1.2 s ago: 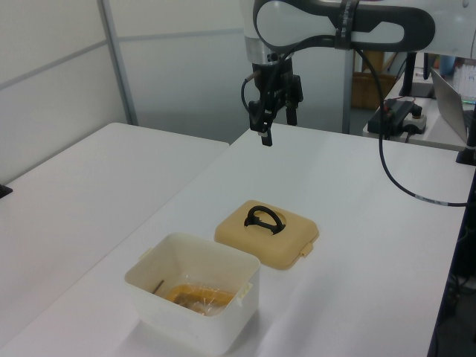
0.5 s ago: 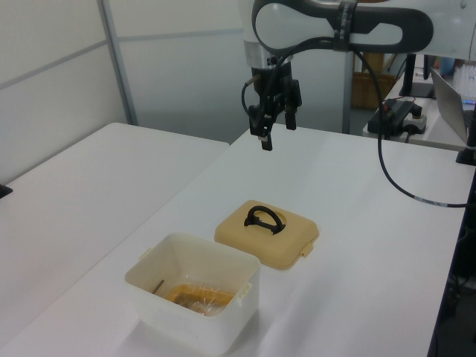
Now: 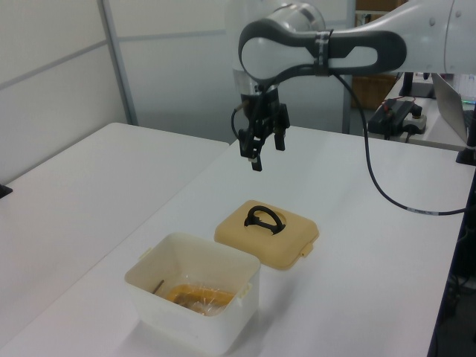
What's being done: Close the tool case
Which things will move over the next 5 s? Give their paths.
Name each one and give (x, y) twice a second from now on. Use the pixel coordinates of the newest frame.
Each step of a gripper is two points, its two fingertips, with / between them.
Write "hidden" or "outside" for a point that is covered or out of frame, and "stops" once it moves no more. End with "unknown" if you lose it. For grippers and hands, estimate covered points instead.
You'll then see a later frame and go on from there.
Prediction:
tan lid with black handle: (267, 234) (267, 234) (267, 234) (267, 234) (267, 234) (267, 234) (267, 234) (267, 234) (265, 233) (261, 207) (245, 207)
gripper: (280, 151)/(258, 170) (268, 175)/(247, 193) (268, 190)/(248, 209) (270, 194)/(250, 212) (279, 194)/(260, 212) (276, 200)/(262, 215) (276, 204)/(264, 218) (271, 214)/(265, 220) (267, 214)/(265, 216) (264, 189)/(261, 191) (259, 170)/(256, 172)

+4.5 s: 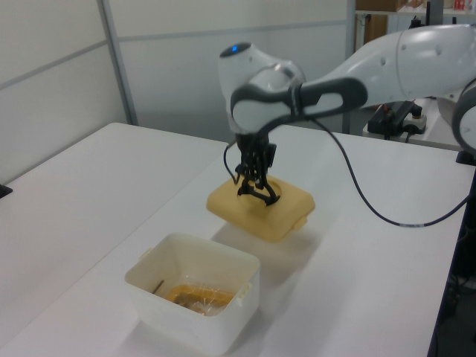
tan lid with black handle: (261, 205) (244, 207) (224, 219) (205, 246) (199, 265) stops
gripper: (264, 186)/(261, 188) (257, 171)/(255, 173) (229, 198)/(226, 200) (209, 219)/(206, 222) (202, 237)/(199, 240) (208, 230)/(191, 246) (217, 211)/(192, 237) (244, 175)/(223, 199) (267, 148)/(247, 170) (272, 143)/(251, 164) (273, 142)/(252, 163)

